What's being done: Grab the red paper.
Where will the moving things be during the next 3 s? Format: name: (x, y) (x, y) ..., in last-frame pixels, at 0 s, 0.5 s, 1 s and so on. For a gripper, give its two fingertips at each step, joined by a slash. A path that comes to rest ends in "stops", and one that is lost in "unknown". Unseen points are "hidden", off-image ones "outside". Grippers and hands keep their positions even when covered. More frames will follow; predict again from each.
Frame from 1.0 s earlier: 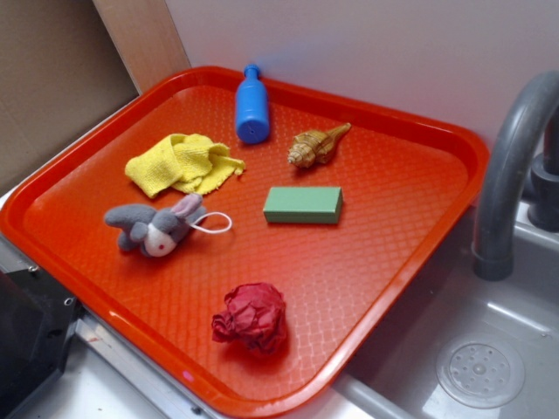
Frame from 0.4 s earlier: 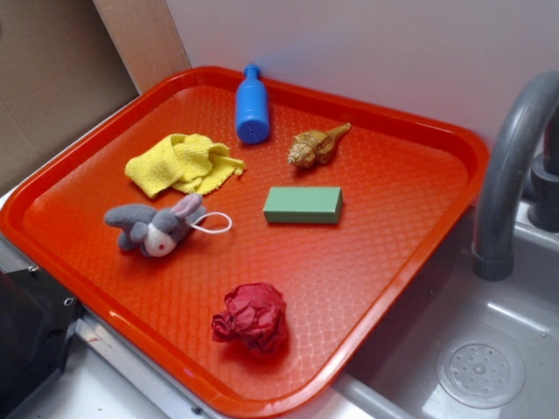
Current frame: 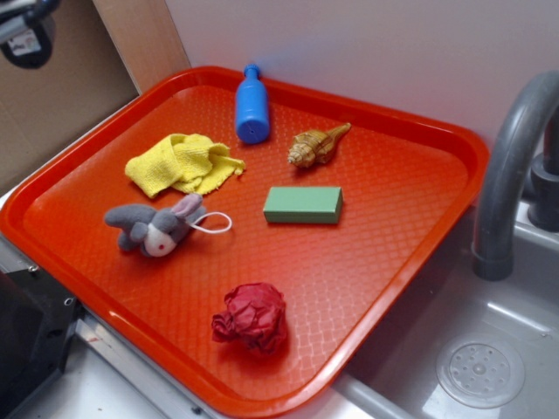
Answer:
crumpled red paper: (251, 317) (251, 317) (251, 317) (243, 303) (202, 235) (162, 167) (121, 99)
robot's right gripper: (64, 5)/(56, 48) (172, 77)/(116, 125) (260, 211)/(178, 266) (285, 271)/(216, 329) (287, 317)/(231, 371) (236, 229)/(204, 286) (129, 79)/(134, 124)

